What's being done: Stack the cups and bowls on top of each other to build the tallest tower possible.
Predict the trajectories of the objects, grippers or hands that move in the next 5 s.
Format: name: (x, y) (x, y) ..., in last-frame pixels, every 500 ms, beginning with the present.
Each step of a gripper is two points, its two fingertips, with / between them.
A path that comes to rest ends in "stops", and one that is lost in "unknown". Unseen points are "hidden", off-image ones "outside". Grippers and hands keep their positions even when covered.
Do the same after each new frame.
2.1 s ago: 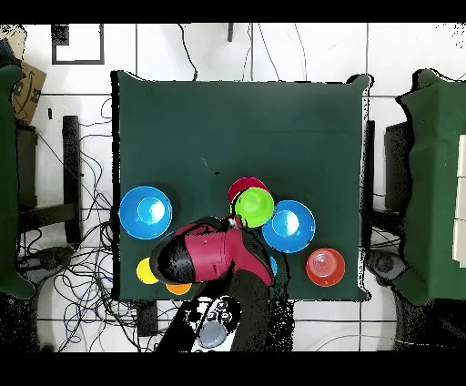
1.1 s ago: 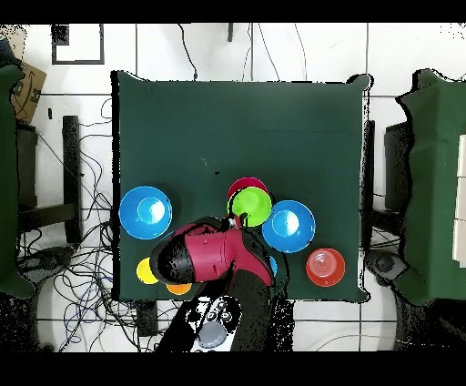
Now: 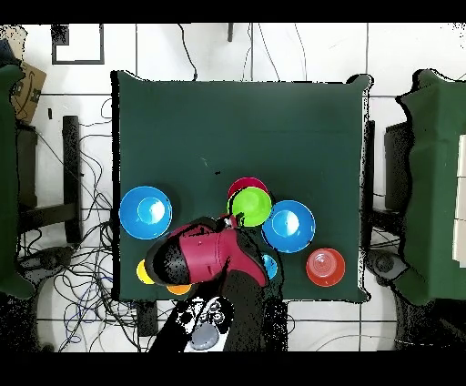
gripper: (227, 218)/(240, 214) (219, 217)/(232, 213) (210, 218)/(223, 213) (207, 207)/(221, 203) (207, 172)/(222, 170) (191, 152)/(206, 149) (177, 155)/(192, 152) (174, 159)/(188, 156) stops

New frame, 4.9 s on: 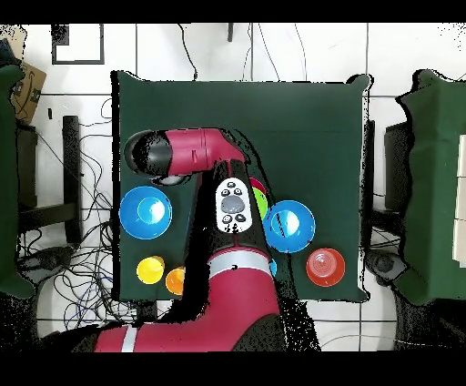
gripper: (173, 161)/(187, 158) (180, 166)/(195, 163) (185, 176)/(200, 173) (181, 192)/(196, 189) (179, 204)/(195, 200) (177, 219)/(193, 215) (171, 231)/(186, 227) (162, 226)/(176, 222) (159, 232)/(173, 227) (157, 241)/(170, 235) (157, 244)/(170, 238)

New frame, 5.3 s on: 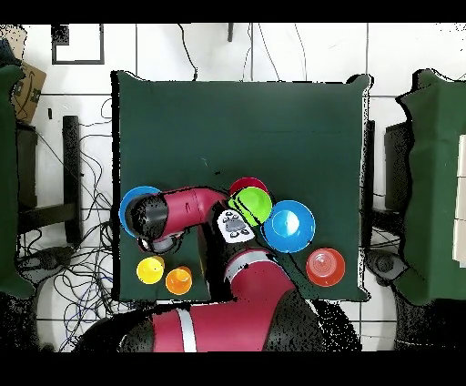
gripper: (157, 244)/(170, 239) (157, 244)/(170, 239) (156, 245)/(169, 239) (154, 241)/(168, 235) (154, 243)/(168, 237) (153, 249)/(166, 243) (152, 255)/(165, 249) (154, 263)/(167, 257) (157, 269)/(170, 263) (156, 270)/(169, 264) (151, 260)/(163, 254)

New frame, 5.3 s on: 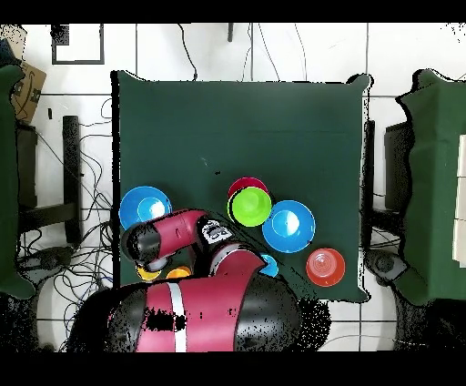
yellow cup: (149, 267) (144, 262) (143, 260) hidden hidden hidden (193, 205) (188, 202) (190, 199) (201, 196) (210, 194)
gripper: (150, 256)/(161, 250) (154, 252)/(154, 252) (154, 252)/(154, 252) (159, 243)/(159, 243) (174, 224)/(174, 224) (197, 213)/(197, 213) (213, 200)/(213, 200) (207, 195)/(207, 195) (209, 191)/(209, 191) (225, 190)/(225, 190) (232, 187)/(232, 187)

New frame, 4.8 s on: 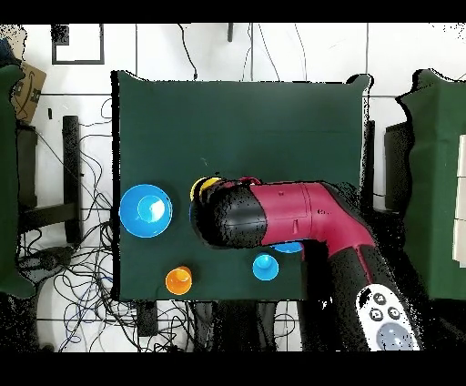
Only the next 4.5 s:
yellow cup: (208, 194) (214, 193) (221, 192) (225, 192) (228, 193) (232, 194) (231, 193) (231, 194) (240, 197) (241, 200)
gripper: (231, 188)/(231, 188) (236, 186)/(236, 186) (243, 185)/(243, 185) (244, 184)/(244, 184) (249, 185)/(249, 185) (251, 187)/(251, 187) (248, 186)/(248, 186) (250, 187)/(250, 187) (260, 190)/(260, 190) (259, 193)/(259, 193)

